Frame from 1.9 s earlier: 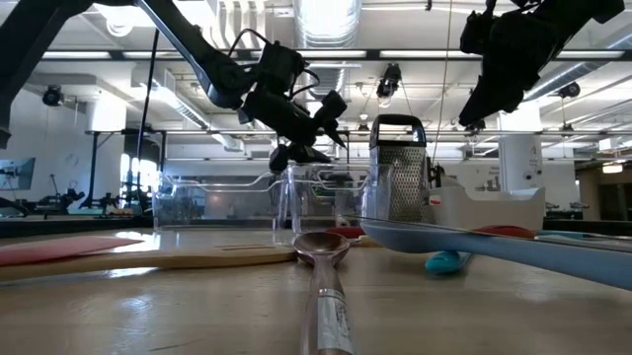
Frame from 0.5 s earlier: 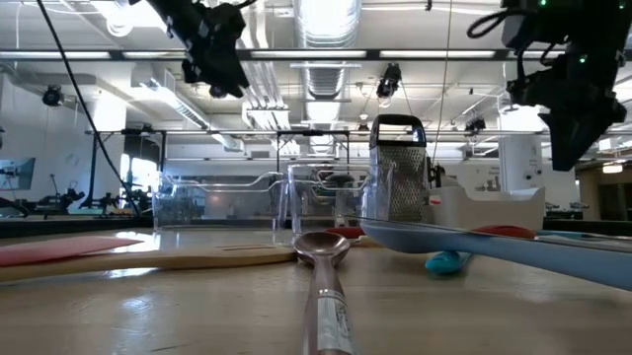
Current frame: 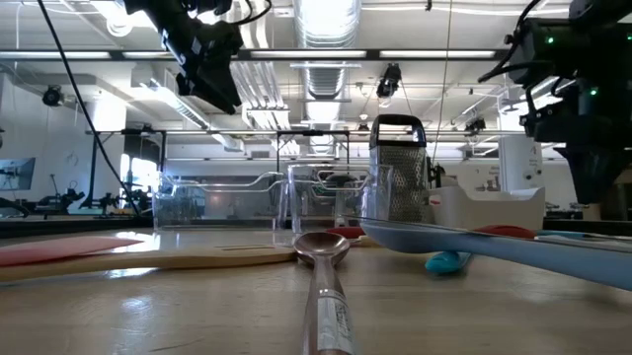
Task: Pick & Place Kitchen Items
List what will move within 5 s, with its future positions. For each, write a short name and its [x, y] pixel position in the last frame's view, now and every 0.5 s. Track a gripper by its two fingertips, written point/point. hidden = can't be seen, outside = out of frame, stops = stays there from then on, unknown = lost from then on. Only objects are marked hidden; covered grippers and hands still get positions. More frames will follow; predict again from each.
black utensil with teal handle: [596, 238] [596, 238] [596, 238] [596, 238] [597, 236] [598, 234] [598, 232] [598, 231] [598, 231] [598, 231] [595, 220]
robot's left gripper: [233, 114]/[239, 106] [235, 113]/[241, 105] [235, 112]/[241, 105] [232, 119]/[238, 111] [232, 120]/[237, 112] [232, 120]/[237, 112] [232, 120]/[238, 112] [273, 122]/[274, 115] [350, 138]/[349, 131] [412, 142]/[410, 138] [421, 144]/[420, 141]
robot's right gripper: [585, 204]/[593, 203] [581, 220]/[599, 217] [593, 247]/[610, 241] [603, 252]/[614, 249] [616, 250]/[619, 250] outside outside outside outside outside outside

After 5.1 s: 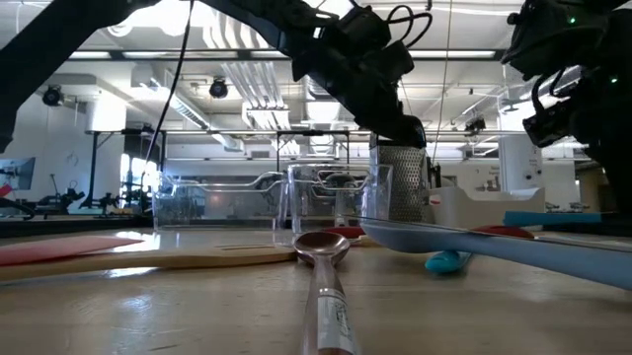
black utensil with teal handle: [594, 218] [587, 205] [584, 207] [580, 207] [577, 207] [574, 207] [569, 205] [565, 204] [564, 204] [562, 194] [551, 178]
robot's left gripper: [422, 143]/[421, 141] [430, 141]/[427, 137] [459, 166]/[457, 164] [480, 187]/[480, 186] [491, 196]/[493, 197] [497, 191]/[497, 190] [485, 223]/[484, 224] [490, 225]/[490, 225] [490, 226]/[489, 226] [489, 227]/[488, 227] [496, 174]/[496, 173]
robot's right gripper: outside [608, 197]/[608, 197] [611, 204]/[611, 204] [600, 203]/[600, 203] [591, 202]/[591, 202] [585, 201]/[585, 201] [578, 199]/[578, 199] [575, 198]/[575, 198] [572, 198]/[572, 199] [505, 134]/[505, 134] [491, 52]/[492, 54]

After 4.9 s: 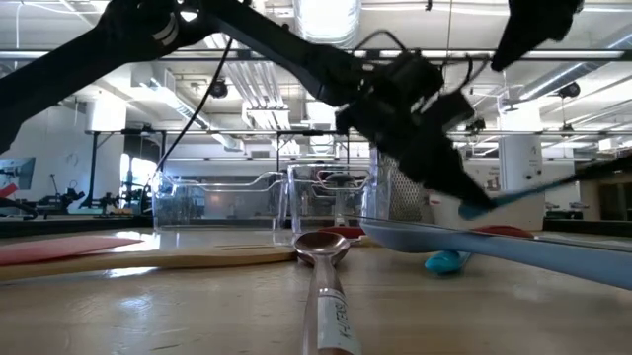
black utensil with teal handle: [561, 185] [512, 149] [394, 112] [298, 102] [242, 155] [223, 186] [219, 210] [221, 218] stops
robot's left gripper: [492, 197]/[492, 197] [430, 153]/[430, 153] [349, 98]/[349, 98] [250, 103]/[250, 103] [201, 158]/[201, 158] [187, 183]/[187, 184] [187, 203]/[187, 203] [199, 190]/[200, 193] [217, 132]/[220, 130] [239, 66]/[240, 59] [244, 22]/[245, 17]
robot's right gripper: [493, 68]/[494, 70] [502, 43]/[504, 43] [513, 54]/[514, 54] [529, 83]/[531, 83] [527, 83]/[529, 84] [524, 82]/[526, 82] [523, 81]/[525, 82] [524, 82]/[526, 82] [522, 81]/[524, 81] [499, 63]/[500, 64] [482, 43]/[483, 44]

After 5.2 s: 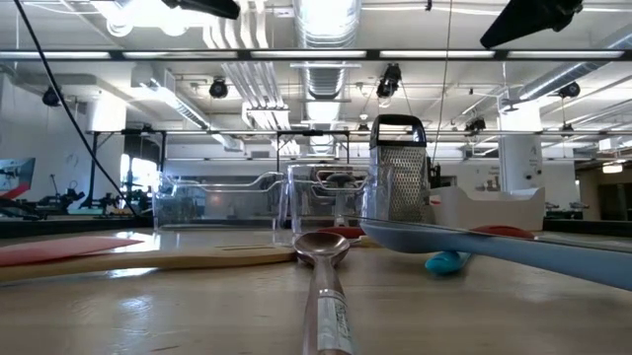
robot's left gripper: [239, 18]/[240, 14] [239, 31]/[241, 27] [236, 62]/[238, 61] [243, 59]/[245, 59] stops
robot's right gripper: [483, 44]/[485, 46] [533, 39]/[532, 50] outside outside outside outside outside outside outside outside [504, 125]/[505, 125]

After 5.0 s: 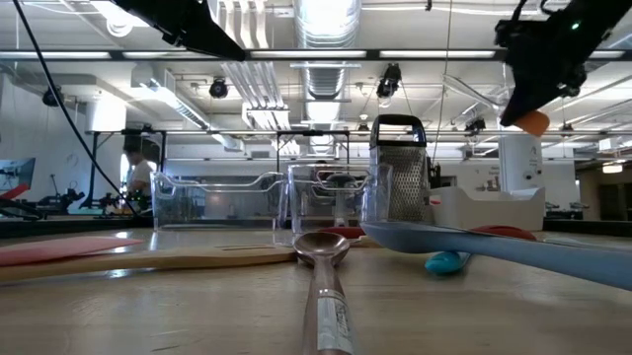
metal utensil with orange handle: [497, 105] [484, 123] [472, 154] hidden hidden hidden hidden hidden hidden hidden hidden
robot's left gripper: [244, 59]/[246, 58] [245, 58]/[246, 57] [245, 58]/[246, 57] [242, 63]/[243, 62] [242, 63]/[243, 62] [242, 63]/[243, 62] [242, 63]/[243, 62] [241, 66]/[242, 63] [240, 66]/[242, 63] [237, 71]/[238, 69] [235, 74]/[237, 71]
robot's right gripper: [504, 125]/[505, 125] [494, 140]/[494, 139] [488, 167]/[488, 167] [502, 199]/[502, 198] [499, 209]/[499, 208] [497, 205]/[498, 199] [499, 166]/[503, 163] [493, 119]/[496, 120] [469, 109]/[469, 110] [460, 163]/[457, 165] [460, 212]/[454, 214]

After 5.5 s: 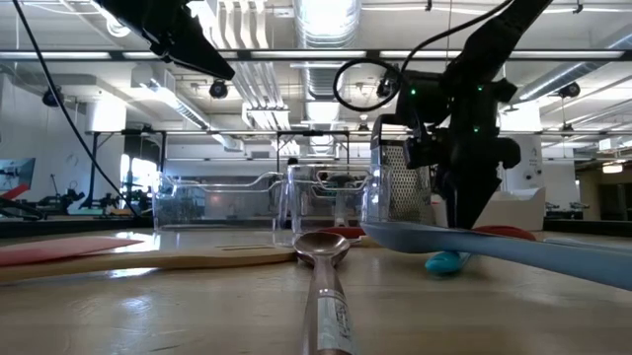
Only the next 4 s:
red silicone spoon: [431, 234] [433, 234] [435, 234] [436, 234] [436, 234] [436, 234] [456, 228] [445, 167] [423, 120]
robot's left gripper: [233, 78]/[234, 76] [232, 78]/[233, 76] [233, 77]/[234, 75] [234, 76]/[235, 74] [234, 76]/[235, 74] [234, 76]/[235, 74] [233, 77]/[234, 76] [234, 76]/[235, 74] [254, 76]/[256, 67]
robot's right gripper: [465, 251]/[459, 252] [461, 247]/[460, 247] [471, 194]/[471, 194] [472, 202]/[469, 204] [427, 214]/[422, 217] [399, 250]/[396, 247] [405, 239]/[405, 238] [407, 165]/[407, 166] [392, 101]/[390, 101]

